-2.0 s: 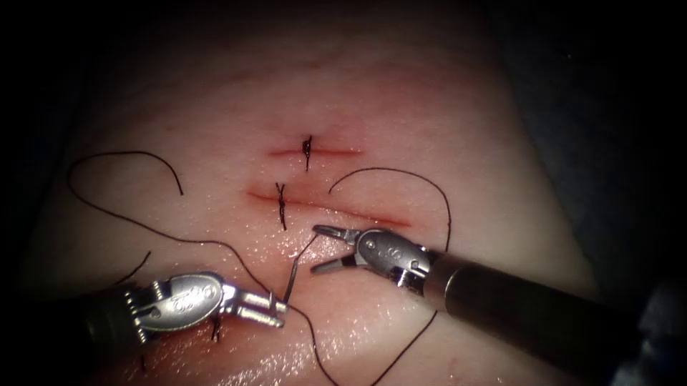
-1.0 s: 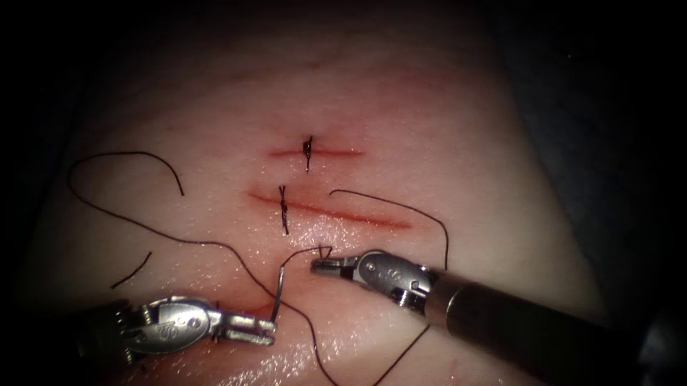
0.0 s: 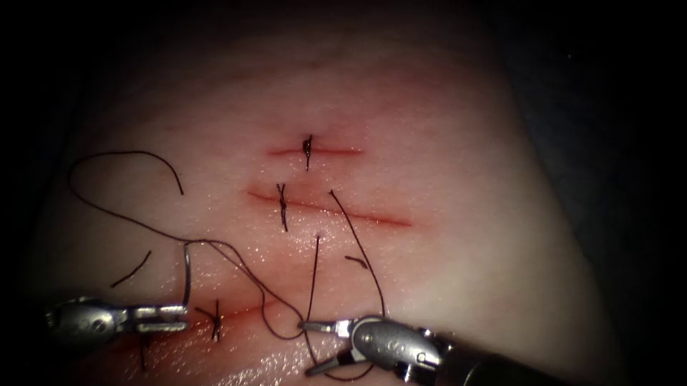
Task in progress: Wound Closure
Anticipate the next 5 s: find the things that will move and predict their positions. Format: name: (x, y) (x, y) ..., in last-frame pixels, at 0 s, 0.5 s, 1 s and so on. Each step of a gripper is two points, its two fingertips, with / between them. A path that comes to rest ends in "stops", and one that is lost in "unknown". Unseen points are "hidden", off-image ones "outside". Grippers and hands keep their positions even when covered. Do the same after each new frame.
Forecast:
curved suture needle: (187, 276) (132, 231) (143, 225) (160, 225) (167, 229) (161, 226) (124, 205) (39, 145) (47, 148) (58, 153) (62, 157)
black suture thread: (242, 265) (230, 251) (230, 250) (229, 248) (218, 255) (216, 252) (212, 232) (186, 221) stops
left gripper: (187, 310)/(186, 325) (132, 262)/(135, 277) (145, 255)/(147, 271) (162, 256)/(165, 271) (170, 258)/(173, 274) (163, 256)/(167, 272) (125, 234)/(129, 249) (39, 170)/(44, 185) (51, 174)/(56, 188) (62, 178)/(68, 192) (67, 182)/(72, 196)
right gripper: (299, 325)/(306, 373) (318, 253)/(323, 298) (306, 220)/(310, 262) (301, 281)/(302, 294) (275, 367)/(276, 369) (275, 369)/(278, 378) (307, 303)/(320, 353) (335, 309)/(346, 359) (328, 254)/(333, 301) (312, 219)/(318, 261) (297, 243)/(298, 250)

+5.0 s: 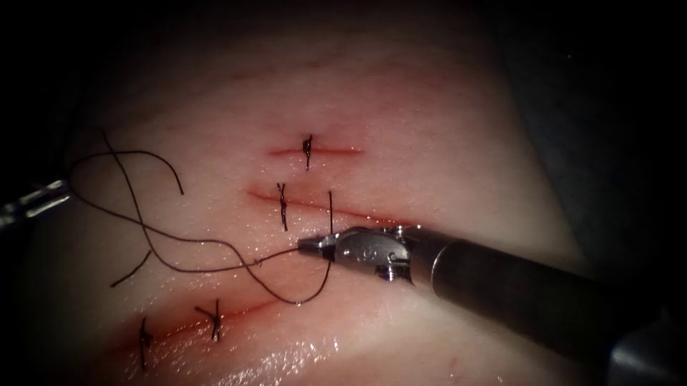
curved suture needle: (62, 157) (74, 162) (78, 165) (83, 168) (87, 171) (91, 173) (93, 175) (93, 176) stops
black suture thread: (188, 221) (194, 228) (202, 241) (209, 253) (210, 255) (210, 255) (210, 255) (210, 255) (210, 257) (227, 266) (235, 269)
left gripper: (67, 182)/(72, 196) (78, 187)/(84, 200) (83, 188)/(88, 203) (87, 190)/(92, 205) (92, 192)/(98, 207) (96, 195)/(102, 210) (98, 197)/(103, 212) (98, 199)/(104, 214) stops
right gripper: (297, 243)/(298, 250) (297, 320)/(298, 327) (286, 344)/(292, 357) (274, 368)/(286, 385) (328, 314)/(340, 355) (338, 252)/(350, 297) (324, 235)/(333, 267) (314, 252)/(318, 268) (310, 289)/(311, 297) (306, 385)/(312, 385) (322, 364)/(335, 374)

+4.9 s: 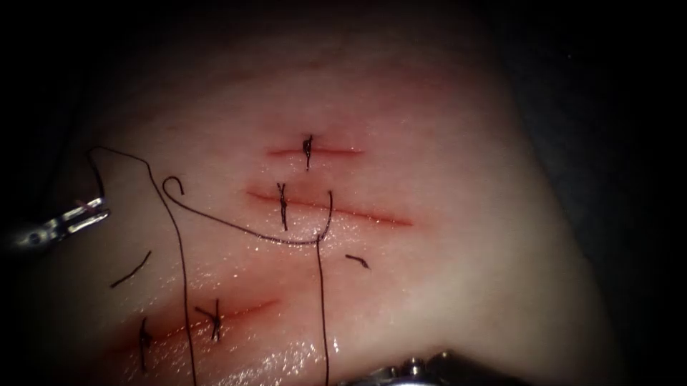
left gripper: (103, 199)/(108, 213) (103, 199)/(108, 214) (103, 204)/(108, 219) (104, 204)/(110, 219) (104, 204)/(110, 219) (105, 206)/(111, 221) (108, 206)/(113, 220) (109, 206)/(114, 221) (111, 208)/(117, 223) stops
right gripper: (311, 385)/(324, 385) (366, 274)/(379, 324) (335, 234)/(347, 274) (311, 238)/(322, 279) (304, 247)/(316, 285) (308, 270)/(310, 278) (307, 347)/(310, 353) (301, 383)/(307, 385) (308, 347)/(325, 368) (322, 250)/(334, 293) (296, 251)/(308, 287)

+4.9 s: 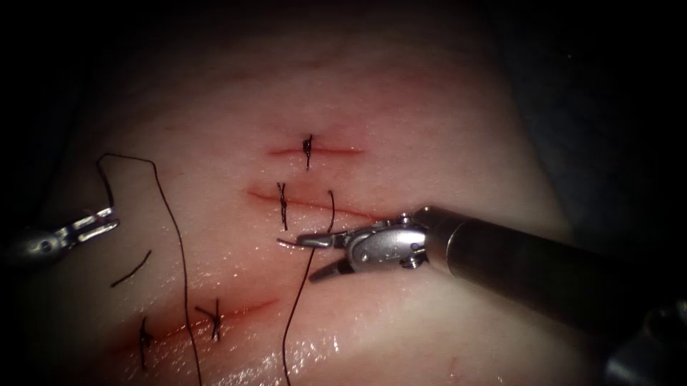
curved suture needle: (107, 186) (111, 186) (115, 187) (125, 190) (136, 192) (147, 195) (152, 196) (156, 196) (163, 196) (167, 194) (171, 192)
black suture thread: (233, 280) (231, 282) (229, 284) (241, 286) (257, 287) (273, 289) (276, 289) (277, 289) (274, 287) (270, 286) (269, 286)
left gripper: (113, 209)/(118, 224) (117, 210)/(122, 225) (121, 210)/(126, 225) (131, 214)/(136, 228) (143, 218)/(148, 232) (154, 222)/(160, 236) (159, 224)/(165, 238) (164, 225)/(169, 239) (171, 226)/(175, 240) (176, 226)/(179, 240) (179, 223)/(183, 237)
right gripper: (296, 240)/(309, 280) (296, 292)/(304, 318) (295, 344)/(299, 356) (306, 306)/(304, 320) (318, 245)/(312, 266) (331, 184)/(319, 211) (330, 166)/(322, 182) (327, 155)/(324, 162) (329, 140)/(326, 148) (332, 129)/(327, 136) (334, 112)/(324, 129)

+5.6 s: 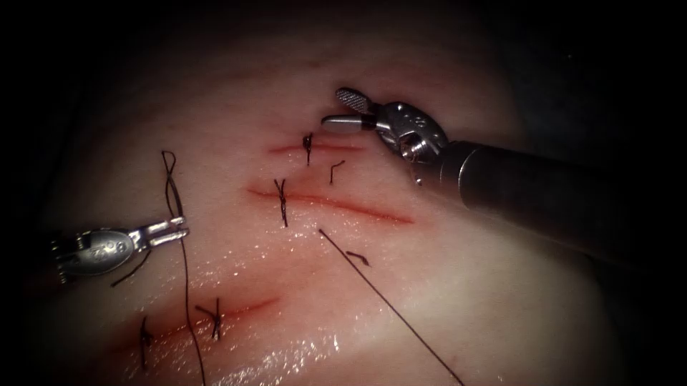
curved suture needle: (175, 190) (216, 164) (258, 138) (291, 118) stops
black suture thread: (266, 285) (266, 278) (265, 271) (265, 265) (265, 265) (265, 265) (265, 265) (264, 265) (261, 265) (257, 265) (255, 264)
left gripper: (184, 220)/(187, 233) (199, 210)/(206, 235) (214, 201)/(225, 237) (246, 208)/(258, 254) (341, 279)/(344, 322) (407, 330)/(404, 363) (450, 355)/(443, 379) (475, 357)/(468, 377) (471, 362)/(463, 381) (437, 352)/(429, 381) (394, 328)/(387, 374)
right gripper: (337, 92)/(321, 121) (369, 88)/(353, 122) (401, 83)/(385, 123) (429, 80)/(414, 124) (440, 85)/(426, 129) (438, 88)/(424, 131) (436, 91)/(422, 134) (434, 93)/(420, 136) (432, 96)/(418, 139) stops

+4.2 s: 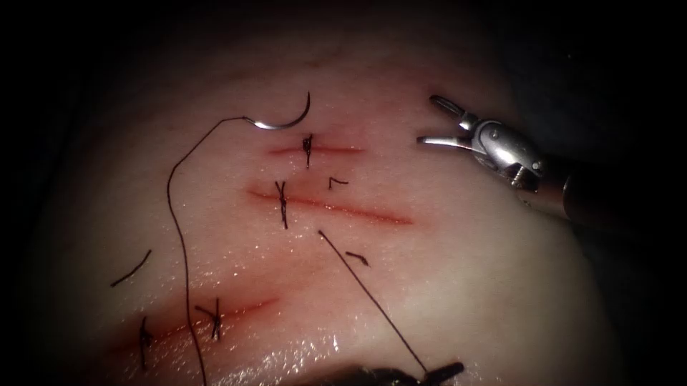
left gripper: (463, 367)/(454, 385) (420, 343)/(412, 378) (377, 319)/(370, 370) (338, 312)/(338, 350) (361, 356)/(354, 378) (372, 367)/(366, 381) (378, 367)/(374, 376) (361, 348)/(360, 354) (309, 300)/(308, 305) (274, 261)/(273, 268) (268, 244)/(267, 252)
right gripper: (430, 98)/(416, 139) (430, 99)/(416, 141) (429, 100)/(416, 143) (428, 104)/(415, 147) (427, 107)/(415, 150) (425, 108)/(412, 151) (422, 110)/(410, 153) (404, 125)/(394, 168) (368, 159)/(366, 199) (352, 181)/(355, 219) (336, 177)/(340, 225)

